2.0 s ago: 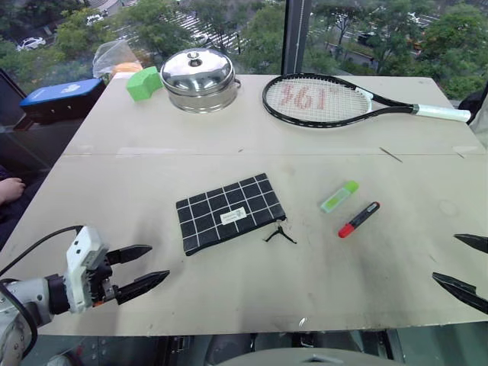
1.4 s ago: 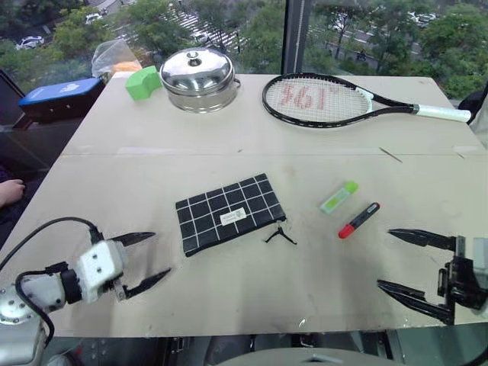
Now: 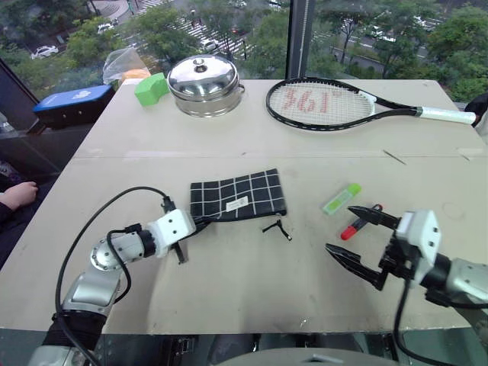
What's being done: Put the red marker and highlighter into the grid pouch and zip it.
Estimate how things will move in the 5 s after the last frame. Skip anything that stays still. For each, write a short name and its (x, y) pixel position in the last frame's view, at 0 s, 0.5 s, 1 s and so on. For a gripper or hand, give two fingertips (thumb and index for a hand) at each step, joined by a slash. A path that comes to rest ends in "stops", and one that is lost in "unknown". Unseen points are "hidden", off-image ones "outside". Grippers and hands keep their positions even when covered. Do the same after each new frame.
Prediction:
black grid pouch: (238, 198) (256, 192) (258, 189) (267, 186) (273, 179) (279, 174) (283, 172) (277, 172) (280, 178) (288, 186) (283, 181)
left gripper: (208, 220)/(210, 222) (230, 215)/(231, 218) (235, 213)/(236, 217) (244, 207)/(246, 209) (252, 199)/(253, 202) (256, 194)/(258, 197) (260, 191)/(261, 195) (262, 191)/(263, 195) (264, 192)/(265, 195) (267, 187)/(268, 190) (259, 185)/(261, 188)
right gripper: (348, 207)/(326, 246) (296, 204)/(291, 212) (292, 198)/(291, 201) (286, 204)/(284, 207) (283, 198)/(282, 201) (289, 191)/(287, 195) (292, 177)/(290, 184) (283, 165)/(274, 191) (280, 170)/(284, 198) (279, 185)/(302, 221) (278, 180)/(293, 211)
person's hand: (34, 183)/(37, 188) (20, 187)/(23, 192) (18, 187)/(21, 192) (16, 188)/(19, 193) (17, 188)/(20, 193) (16, 188)/(19, 193) (15, 189)/(18, 194) (11, 192)/(14, 197) (14, 189)/(17, 195) stops

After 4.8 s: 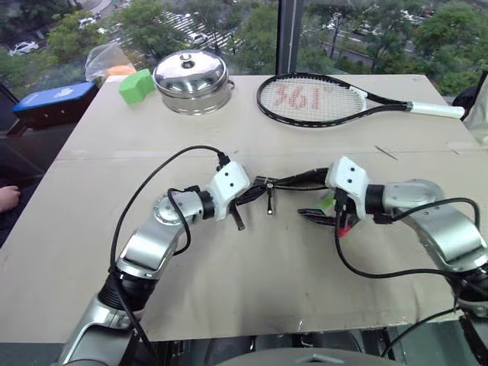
black grid pouch: (287, 182) (278, 179) (268, 176) (266, 176) (264, 177) (263, 176) (262, 174) (262, 173) (264, 172) (271, 169) (275, 169)
green highlighter: (339, 197) hidden hidden (339, 197) (339, 197) (339, 197) (339, 197) (333, 195) (323, 191) (311, 185) (309, 178)
left gripper: (265, 185)/(266, 189) (251, 183)/(253, 187) (238, 181)/(239, 185) (236, 184)/(238, 187) (234, 187)/(236, 190) (232, 189)/(234, 192) (232, 188)/(234, 191) (233, 188)/(234, 192) (236, 188)/(238, 191) (246, 184)/(247, 187) (251, 183)/(253, 186)
right gripper: (278, 182)/(297, 211) (278, 177)/(287, 210) (279, 172)/(277, 210) (292, 172)/(292, 208) (313, 168)/(317, 202) (330, 171)/(336, 196) (329, 182)/(335, 200) (326, 185)/(333, 202) (320, 185)/(324, 199) (313, 183)/(311, 194) (309, 176)/(307, 187)
person's hand: (17, 187)/(20, 192) (14, 188)/(17, 194) (11, 190)/(14, 195) (11, 190)/(14, 196) (10, 191)/(13, 196) (9, 193)/(12, 198) (8, 194)/(11, 200) (6, 196)/(9, 201) (13, 190)/(16, 195) (18, 185)/(21, 190) (18, 185)/(21, 190)

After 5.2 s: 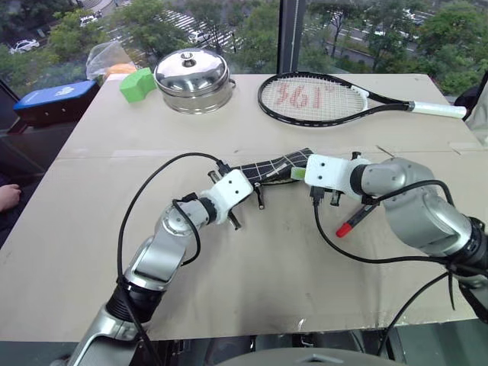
black grid pouch: (275, 170) (279, 167) (284, 165) (287, 169) (280, 172) (257, 168) (255, 169) (265, 166) (276, 162) (274, 162) (256, 161)
green highlighter: (311, 175) (314, 174) hidden (327, 210) (297, 199) stops
red-capped marker: (358, 220) (358, 220) (358, 220) (358, 220) (358, 220) (358, 220) (356, 219) hidden hidden hidden (258, 161)
left gripper: (252, 184)/(254, 187) (257, 184)/(259, 187) (266, 185)/(267, 188) (267, 185)/(268, 188) (254, 184)/(255, 187) (233, 181)/(235, 185) (230, 186)/(231, 189) (243, 184)/(244, 187) (258, 182)/(260, 185) (258, 181)/(259, 184) (236, 179)/(238, 182)
right gripper: (309, 172)/(308, 182) (307, 168)/(306, 179) (295, 165)/(294, 179) (297, 163)/(295, 195) (350, 183)/(339, 223) (356, 197)/(354, 234) (355, 208)/(361, 221) (327, 193)/(329, 203) (291, 171)/(292, 182) (279, 171)/(276, 181) (292, 188)/(280, 196)

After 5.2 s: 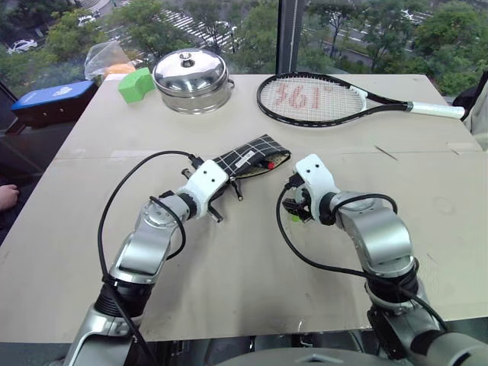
black grid pouch: (249, 160) (261, 164) (280, 169) (287, 170) (284, 169) (287, 172) (287, 174) (283, 174) (279, 173) (285, 175) (285, 177)
green highlighter: (299, 198) (308, 193) (321, 185) hidden hidden hidden hidden hidden hidden hidden hidden
red-capped marker: (258, 161) (269, 165) (284, 170) hidden hidden hidden hidden hidden hidden hidden hidden
left gripper: (228, 178)/(230, 181) (238, 181)/(240, 184) (258, 187)/(260, 190) (267, 186)/(269, 189) (262, 179)/(264, 183) (264, 178)/(266, 182) (261, 181)/(262, 184) (256, 181)/(257, 185) (254, 180)/(255, 184) (258, 181)/(260, 185) (258, 183)/(259, 187)
right gripper: (297, 194)/(282, 202) (311, 195)/(304, 200) (312, 179)/(309, 188) (295, 176)/(291, 189) (305, 181)/(293, 203) (281, 184)/(270, 200) (268, 183)/(264, 191) (293, 179)/(292, 183) (318, 180)/(309, 187) (283, 186)/(266, 198) (271, 185)/(263, 192)

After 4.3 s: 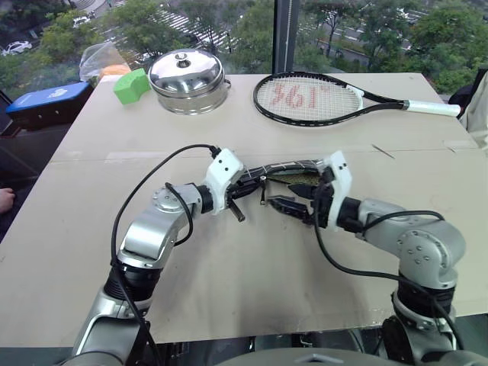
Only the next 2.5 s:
right gripper: (287, 186)/(267, 201) (276, 185)/(264, 195) (264, 184)/(261, 189) (287, 184)/(286, 187) (329, 183)/(328, 186) (356, 186)/(355, 189)

